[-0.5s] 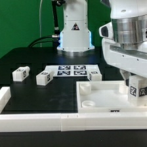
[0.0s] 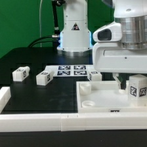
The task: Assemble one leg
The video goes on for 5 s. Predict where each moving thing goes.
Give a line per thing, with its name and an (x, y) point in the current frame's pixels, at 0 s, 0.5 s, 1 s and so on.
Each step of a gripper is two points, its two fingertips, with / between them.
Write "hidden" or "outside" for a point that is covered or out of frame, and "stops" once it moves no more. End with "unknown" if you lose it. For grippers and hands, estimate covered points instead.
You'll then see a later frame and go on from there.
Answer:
white table leg with markers: (138, 91) (138, 91) (138, 91) (139, 91) (138, 91) (138, 91) (139, 92) (139, 92) (139, 92) (139, 92) (135, 92)
robot gripper: (123, 89)/(146, 91) (125, 90)/(146, 91) (127, 90)/(146, 90) (130, 91)/(146, 90) (131, 89)/(144, 94) (131, 88)/(143, 96) (126, 88)/(146, 95) (126, 93)/(146, 89) (131, 95)/(146, 88) (133, 94)/(146, 90) (125, 91)/(142, 93)

